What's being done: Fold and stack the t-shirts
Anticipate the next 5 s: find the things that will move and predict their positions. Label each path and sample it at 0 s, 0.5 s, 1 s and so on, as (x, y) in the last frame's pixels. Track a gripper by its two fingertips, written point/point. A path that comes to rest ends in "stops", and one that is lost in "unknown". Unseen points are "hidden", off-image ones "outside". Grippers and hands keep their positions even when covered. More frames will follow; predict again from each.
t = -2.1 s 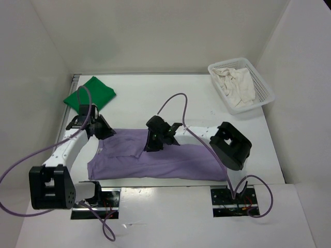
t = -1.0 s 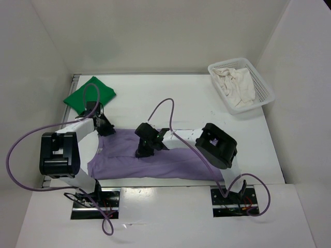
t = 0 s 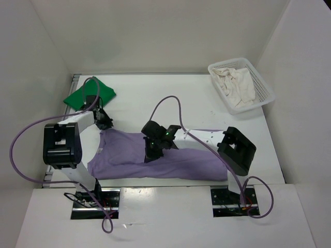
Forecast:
purple t-shirt: (157, 156) (157, 156) (157, 156) (157, 153) (158, 151) stops
robot's left gripper: (111, 126)/(112, 125) (109, 124)/(110, 124) (101, 131)/(105, 128) (107, 131)/(107, 131) (104, 118)/(111, 113) (109, 134)/(109, 134) (109, 151)/(113, 146) (112, 150)/(115, 147) (114, 139)/(114, 139) (105, 139)/(112, 132) (108, 133)/(113, 128)
robot's right gripper: (145, 162)/(145, 162) (147, 162)/(151, 162) (157, 150)/(157, 150) (174, 140)/(178, 142) (187, 131)/(189, 132) (188, 125)/(191, 127) (186, 119)/(189, 121) (185, 120)/(188, 122) (185, 123)/(188, 125) (185, 126)/(188, 128) (178, 127)/(178, 127)

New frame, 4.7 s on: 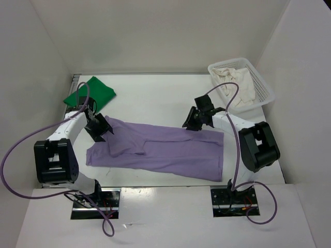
purple t-shirt: (158, 149) (157, 149) (155, 148) (155, 147) (155, 147) (155, 147) (155, 147) (155, 147) (155, 147) (157, 145) (171, 131)
robot's left gripper: (105, 140)/(113, 134) (109, 131)/(114, 127) (104, 125)/(110, 118) (108, 124)/(111, 121) (123, 140)/(126, 137) (117, 133)/(121, 130) (121, 150)/(123, 148) (119, 145)/(120, 144) (119, 134)/(120, 133) (119, 128)/(120, 127) (135, 136)/(136, 135)
robot's right gripper: (183, 126)/(186, 128) (180, 129)/(180, 129) (195, 127)/(195, 127) (185, 120)/(189, 122) (186, 131)/(188, 132) (192, 133)/(194, 134) (160, 107)/(160, 107) (133, 112)/(139, 112) (126, 116)/(133, 117) (124, 123)/(124, 123) (171, 92)/(173, 93)

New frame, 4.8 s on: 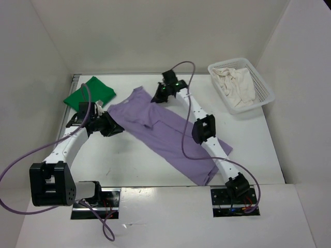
purple t-shirt: (169, 133) (174, 129) (178, 127) (178, 129) (173, 130) (169, 129) (168, 128) stops
robot's left gripper: (123, 130)/(124, 129) (155, 156)/(159, 154) (175, 171)/(184, 169) (188, 172)/(188, 172) (146, 166)/(155, 161) (135, 133)/(143, 125) (138, 101)/(141, 98) (142, 88)/(146, 85) (137, 104)/(141, 100) (144, 83)/(148, 80) (145, 88)/(150, 84)
robot's right gripper: (152, 103)/(152, 103) (175, 86)/(179, 90) (184, 55)/(192, 60) (186, 78)/(194, 83) (187, 114)/(195, 118) (190, 125)/(190, 125) (189, 129)/(189, 129) (186, 128)/(190, 130) (193, 138)/(193, 138) (190, 137)/(190, 137) (187, 135)/(187, 135)

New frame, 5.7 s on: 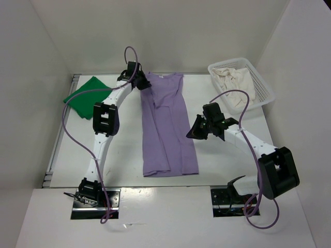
robot's left gripper: (151, 86)/(151, 86) (144, 82)/(146, 81) (140, 94)/(144, 91) (138, 148)/(147, 144) (136, 174)/(146, 170) (142, 174)/(149, 172) (145, 174)/(148, 173) (144, 173)/(145, 173) (140, 174)/(141, 174) (143, 175)/(148, 172) (143, 170)/(143, 170)
robot's right gripper: (187, 136)/(187, 136) (187, 136)/(187, 136) (191, 139)/(191, 139) (195, 156)/(198, 159) (194, 165)/(198, 169) (195, 170)/(199, 175) (195, 167)/(199, 172) (195, 169)/(199, 174) (180, 163)/(185, 168) (188, 167)/(192, 172) (190, 169)/(195, 175)

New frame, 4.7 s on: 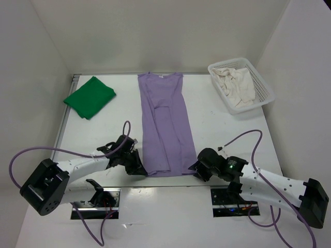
purple t-shirt: (167, 126) (166, 126) (164, 126) (163, 127) (163, 127) (163, 127) (163, 127) (163, 127) (163, 128) (163, 124) (164, 113)
robot's left gripper: (147, 173)/(147, 173) (140, 174)/(140, 174) (133, 172)/(139, 168) (130, 167)/(145, 160) (129, 171)/(144, 164) (131, 177)/(144, 170) (136, 176)/(142, 172) (139, 173)/(141, 172) (140, 174)/(140, 174) (143, 156)/(143, 156) (141, 126)/(141, 126)
robot's right gripper: (190, 168)/(194, 174) (190, 171)/(194, 176) (187, 170)/(193, 176) (191, 169)/(196, 175) (190, 168)/(195, 175) (191, 168)/(196, 175) (193, 172)/(196, 179) (190, 171)/(192, 175) (192, 174)/(192, 174) (190, 155)/(190, 155) (193, 124)/(193, 124)

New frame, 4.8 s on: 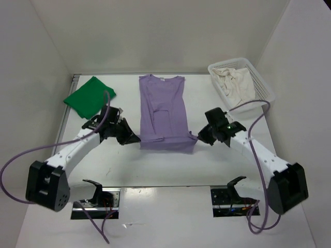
purple t-shirt: (164, 116) (164, 109) (164, 106) (164, 106) (164, 106) (161, 110) stops
robot's left gripper: (140, 140)/(140, 140) (142, 113)/(142, 113) (141, 103)/(144, 101) (144, 100)/(147, 98) (151, 130)/(153, 128) (147, 133)/(150, 131) (142, 133)/(147, 131) (136, 139)/(141, 134) (133, 139)/(140, 133) (136, 139)/(140, 135) (137, 137)/(138, 136)
robot's right gripper: (199, 137)/(199, 137) (187, 110)/(187, 110) (187, 100)/(187, 101) (186, 97)/(187, 97) (162, 114)/(162, 114) (164, 94)/(164, 94) (162, 105)/(162, 105) (163, 109)/(163, 109) (167, 100)/(167, 100) (185, 128)/(190, 131) (182, 134)/(186, 137)

